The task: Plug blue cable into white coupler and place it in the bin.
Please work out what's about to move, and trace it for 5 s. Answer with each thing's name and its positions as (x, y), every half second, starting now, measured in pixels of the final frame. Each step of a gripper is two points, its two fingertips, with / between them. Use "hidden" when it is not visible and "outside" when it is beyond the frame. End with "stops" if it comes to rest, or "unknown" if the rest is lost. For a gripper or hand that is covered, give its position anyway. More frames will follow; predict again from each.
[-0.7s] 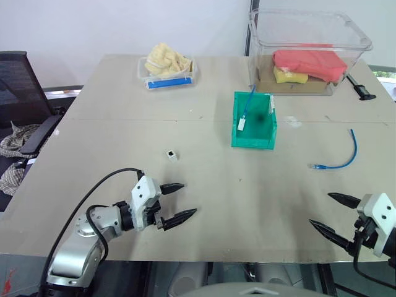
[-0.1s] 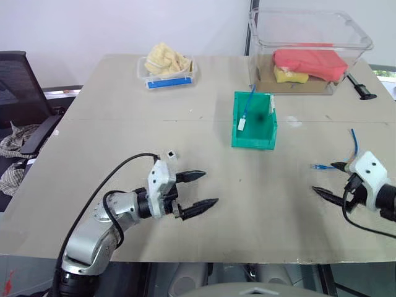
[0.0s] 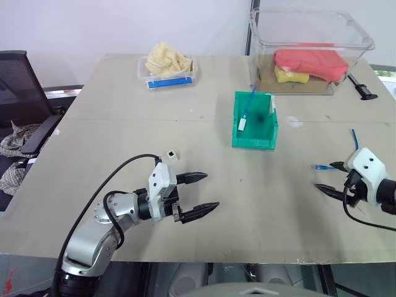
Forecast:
blue ethernet cable: (347, 162) (319, 170) (291, 177) (281, 176) (282, 177) (281, 172) (287, 152) (282, 149) (281, 149) (280, 147) (281, 145)
left gripper: (208, 175)/(220, 202) (208, 175)/(220, 202) (207, 175)/(220, 202) (215, 172)/(225, 200) (231, 174)/(237, 195) (246, 178)/(247, 185) (251, 167)/(253, 171) (250, 165)/(252, 168) (247, 167)/(248, 170) (243, 168)/(245, 171) (223, 160)/(229, 169)
right gripper: (329, 164)/(314, 184) (294, 173)/(285, 186) (259, 181)/(257, 188) (268, 180)/(263, 193) (294, 183)/(284, 205) (303, 187)/(289, 208) (298, 171)/(275, 186) (268, 155)/(253, 167) (258, 156)/(250, 162) (255, 160)/(251, 162) (256, 158)/(252, 161)

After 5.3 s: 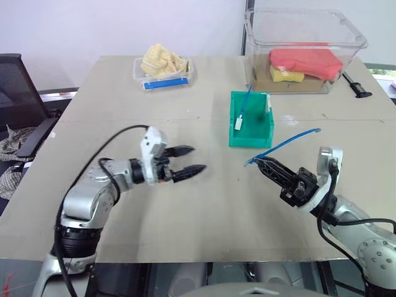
blue ethernet cable: (282, 144) (279, 141) (276, 137) (273, 132) (251, 137) (245, 138) (242, 138) (235, 138) (233, 140) (254, 136) (285, 78)
white coupler: hidden (169, 157) (191, 164) (212, 172) (228, 179) (231, 182) (231, 183) (231, 183) (229, 185) (237, 180) (254, 124)
left gripper: (195, 148)/(207, 166) (158, 148)/(174, 163) (187, 158)/(197, 170) (217, 169)/(220, 178) (230, 176)/(233, 186) (233, 179)/(236, 189) (234, 179)/(237, 190) (234, 179)/(238, 190) (236, 179)/(239, 192) (223, 170)/(227, 186) (205, 159)/(215, 172)
right gripper: (258, 157)/(254, 159) (254, 154)/(251, 157) (249, 156)/(246, 160) (244, 158)/(241, 163) (237, 168)/(235, 175) (234, 172)/(233, 178) (234, 173)/(233, 180) (231, 174)/(231, 181) (229, 176)/(229, 183) (239, 168)/(238, 174) (260, 111)/(256, 117)

